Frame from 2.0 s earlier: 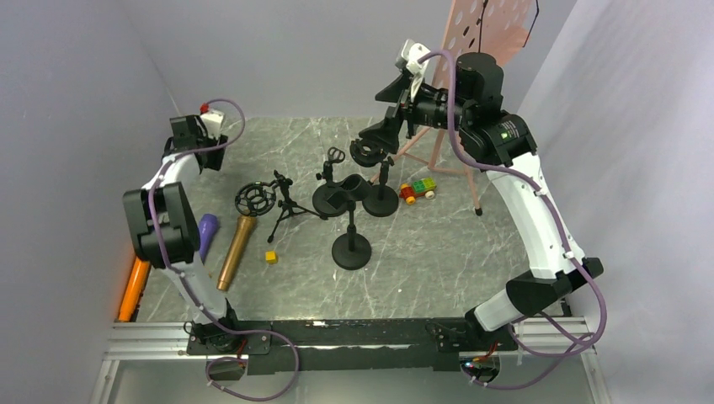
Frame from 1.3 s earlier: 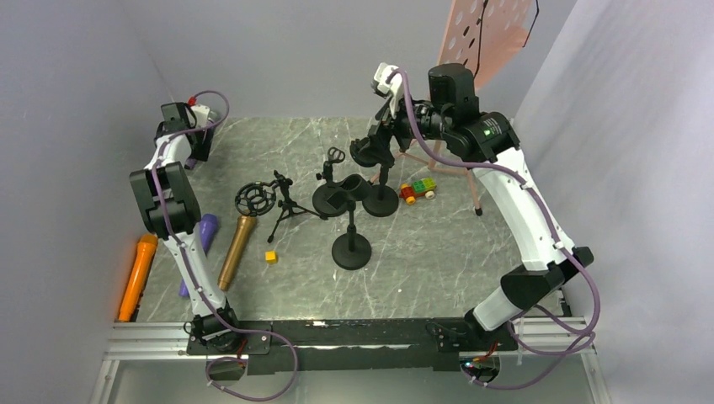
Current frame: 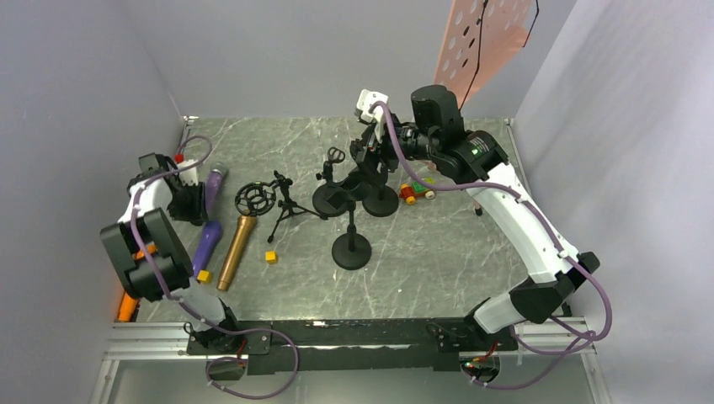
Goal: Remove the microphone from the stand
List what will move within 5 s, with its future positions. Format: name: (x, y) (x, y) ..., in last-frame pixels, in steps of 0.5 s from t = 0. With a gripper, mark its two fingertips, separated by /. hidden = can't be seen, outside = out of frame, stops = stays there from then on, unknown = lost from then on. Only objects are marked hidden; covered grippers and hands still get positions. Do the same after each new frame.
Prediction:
glittery purple microphone: (211, 194) (199, 225) (187, 252) (183, 261) stops
black round-base microphone stand with wide clip: (351, 225) (351, 225) (351, 225) (351, 225) (351, 225) (351, 225) (351, 225) (351, 225) (351, 225) (352, 226) (366, 238)
robot's left gripper: (196, 220)/(206, 219) (178, 264)/(190, 265) (166, 294)/(179, 296) (163, 297)/(181, 300) (158, 277)/(180, 280) (201, 177)/(224, 192) (324, 175)/(325, 208) (315, 183)/(320, 220) (293, 182)/(304, 217) (292, 181)/(305, 214) (308, 205)/(315, 235)
robot's right gripper: (349, 174)/(361, 137) (347, 176)/(359, 139) (345, 179)/(356, 143) (345, 179)/(357, 143) (348, 179)/(359, 141) (367, 186)/(380, 147) (390, 219)/(402, 188) (358, 191)/(364, 151) (328, 194)/(331, 166) (342, 201)/(347, 177) (373, 215)/(373, 197)

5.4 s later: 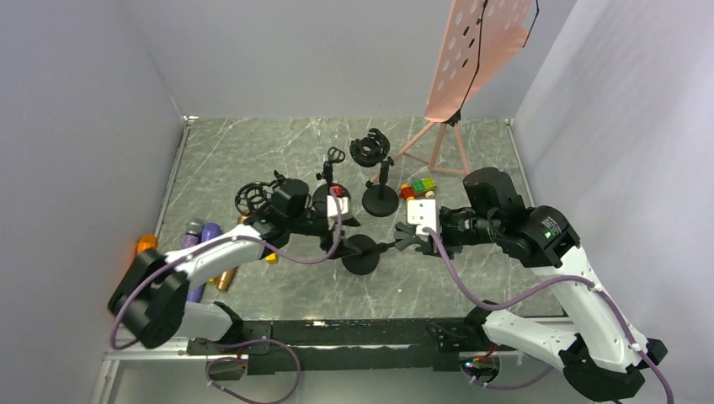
black round-base microphone stand with wide clip: (377, 248) (382, 240) (382, 238) (369, 237) (355, 239) (354, 248) (354, 246) (355, 242) (356, 243) (356, 248) (357, 242)
robot's left gripper: (360, 225)/(361, 251) (394, 225)/(391, 245) (397, 237)/(393, 250) (370, 231)/(370, 240) (358, 233)/(361, 241) (350, 225)/(348, 245) (358, 247)/(353, 261) (354, 239)/(354, 244) (352, 236)/(357, 250) (356, 234)/(352, 253) (363, 253)/(362, 258)
robot's right gripper: (415, 247)/(415, 227) (419, 240)/(420, 221) (421, 239)/(423, 220) (411, 219)/(420, 207) (402, 213)/(411, 213) (406, 229)/(413, 221) (409, 238)/(414, 223) (403, 222)/(412, 214) (407, 210)/(415, 212) (409, 230)/(414, 220) (406, 229)/(412, 217)

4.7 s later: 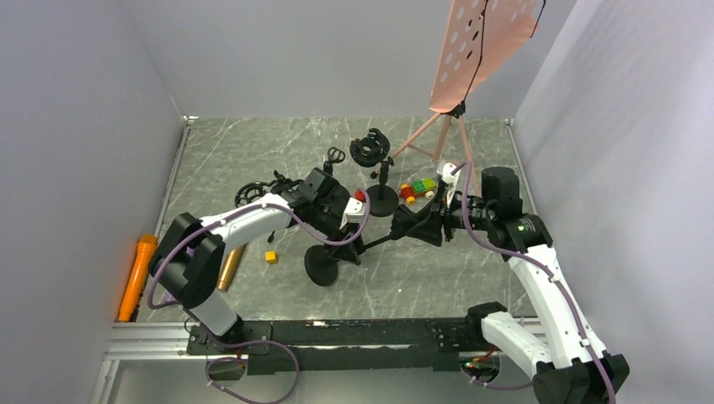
black round-base microphone stand with wide clip: (356, 248) (358, 236) (358, 236) (356, 244) (354, 238) (354, 236) (355, 239) (356, 243) (358, 226) (358, 230) (357, 239)
robot's left gripper: (365, 252)/(361, 264) (357, 231)/(358, 238) (350, 214)/(360, 236) (362, 226)/(358, 246) (364, 247)/(363, 252) (358, 231)/(361, 236) (351, 214)/(355, 233) (364, 246)/(363, 248) (356, 221)/(358, 226) (352, 207)/(361, 229) (363, 221)/(360, 241)
robot's right gripper: (407, 230)/(412, 217) (404, 213)/(412, 209) (406, 207)/(414, 207) (404, 229)/(408, 214) (402, 224)/(408, 211) (405, 202)/(413, 206) (410, 220)/(416, 212) (408, 227)/(412, 215) (406, 206)/(414, 207) (408, 210)/(416, 211) (408, 228)/(415, 218)

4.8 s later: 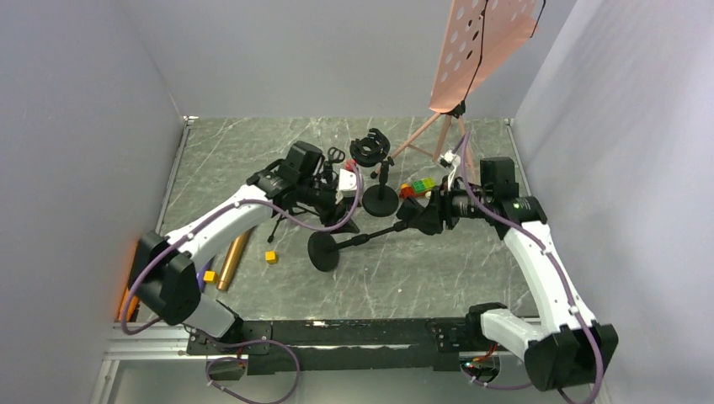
black round-base microphone stand with wide clip: (357, 239) (358, 238) (358, 238) (360, 242) (369, 244) (383, 230) (395, 218) (398, 223) (400, 232) (395, 225) (394, 227)
robot's left gripper: (361, 208)/(359, 232) (365, 250)/(364, 253) (364, 235)/(367, 241) (360, 211)/(363, 233) (373, 236)/(369, 256) (387, 238)/(387, 241) (404, 212)/(407, 215) (382, 199)/(397, 220) (342, 201)/(356, 232) (325, 194)/(339, 221) (326, 192)/(338, 218)
robot's right gripper: (411, 223)/(417, 216) (407, 235)/(414, 223) (411, 213)/(420, 216) (414, 216)/(422, 212) (415, 220)/(421, 208) (417, 199)/(426, 193) (432, 176)/(445, 173) (417, 177)/(430, 169) (399, 185)/(409, 174) (393, 183)/(403, 171) (392, 188)/(402, 176)

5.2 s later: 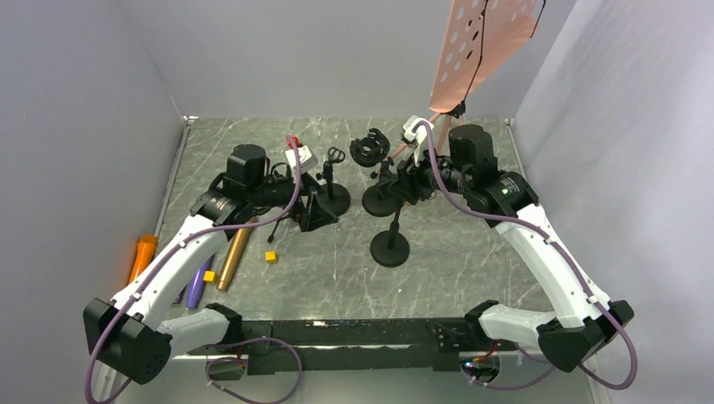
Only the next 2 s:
robot's left gripper: (326, 193)/(337, 218) (325, 195)/(336, 220) (324, 195)/(336, 219) (312, 176)/(327, 202) (266, 134)/(295, 160)
robot's right gripper: (390, 187)/(399, 174) (391, 206)/(400, 194) (393, 216)/(405, 201) (395, 187)/(419, 166) (435, 185)/(470, 172)

